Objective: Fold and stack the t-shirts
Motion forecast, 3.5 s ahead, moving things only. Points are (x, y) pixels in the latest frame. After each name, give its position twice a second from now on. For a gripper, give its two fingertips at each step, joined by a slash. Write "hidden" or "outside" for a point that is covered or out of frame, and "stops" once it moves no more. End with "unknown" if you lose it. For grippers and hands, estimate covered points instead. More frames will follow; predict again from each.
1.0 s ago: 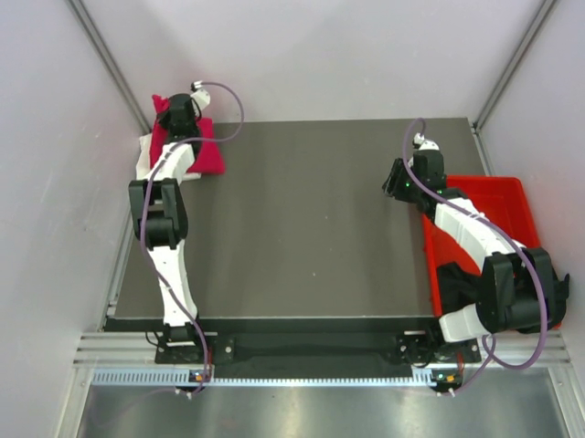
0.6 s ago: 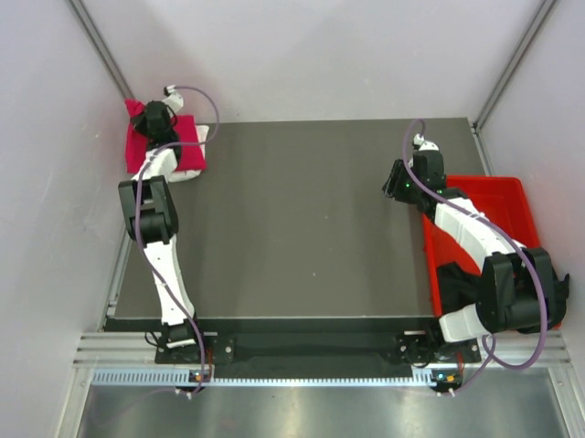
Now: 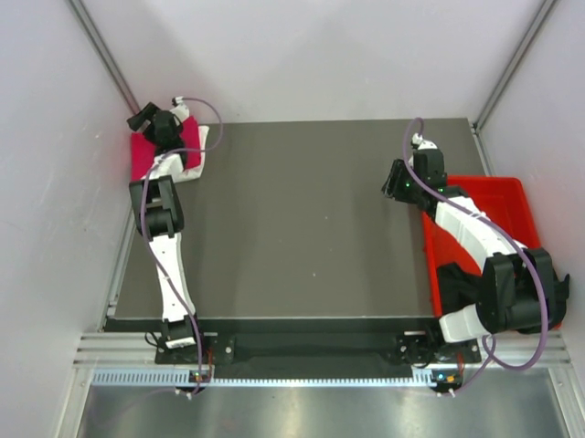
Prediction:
robot's left gripper: (130, 120)/(149, 133) (172, 129)/(194, 142) (187, 155)/(205, 169) (194, 162)/(194, 162) (189, 167)/(189, 167) (189, 177)/(189, 177) (194, 188)/(202, 197) (198, 200)/(218, 218)
robot's right gripper: (385, 188)/(398, 191) (384, 190)/(397, 193) (384, 192)/(397, 195) (384, 192)/(397, 194) (385, 193)/(398, 195) (386, 192)/(399, 195) (387, 191)/(400, 194) (392, 196)/(407, 199)

